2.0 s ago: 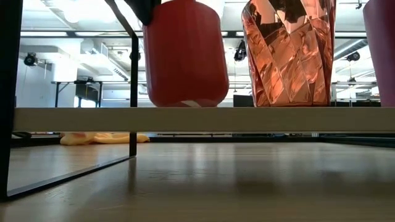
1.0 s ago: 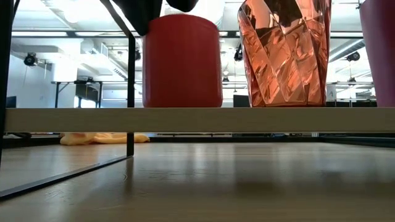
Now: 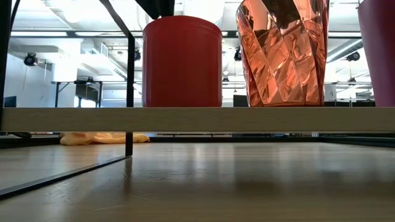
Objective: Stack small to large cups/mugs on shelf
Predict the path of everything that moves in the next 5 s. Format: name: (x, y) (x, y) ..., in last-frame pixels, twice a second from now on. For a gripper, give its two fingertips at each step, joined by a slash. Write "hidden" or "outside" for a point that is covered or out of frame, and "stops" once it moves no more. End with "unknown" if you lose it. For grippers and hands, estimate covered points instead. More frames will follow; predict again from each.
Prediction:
robot's left gripper: (170, 18)/(163, 16) (172, 11)/(171, 11) (172, 26)/(172, 26) (166, 29)/(166, 29) (177, 28)/(177, 28) outside outside outside outside outside outside
robot's right gripper: (266, 41)/(268, 42) (266, 41)/(268, 42) (266, 41)/(268, 42) (266, 41)/(268, 42) (266, 41)/(268, 42) (270, 30)/(271, 32) outside outside outside outside outside

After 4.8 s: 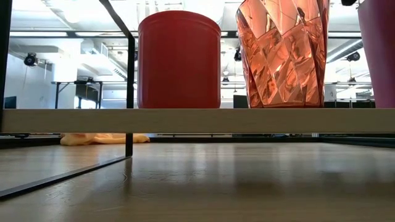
robot's left gripper: outside outside outside outside outside (75, 1)/(75, 1) (77, 13)/(77, 13) (79, 21)/(79, 21) stops
robot's right gripper: outside outside outside outside outside outside/(325, 7) (326, 16)/(321, 22) (323, 34)/(319, 40) (323, 39)/(319, 45) stops

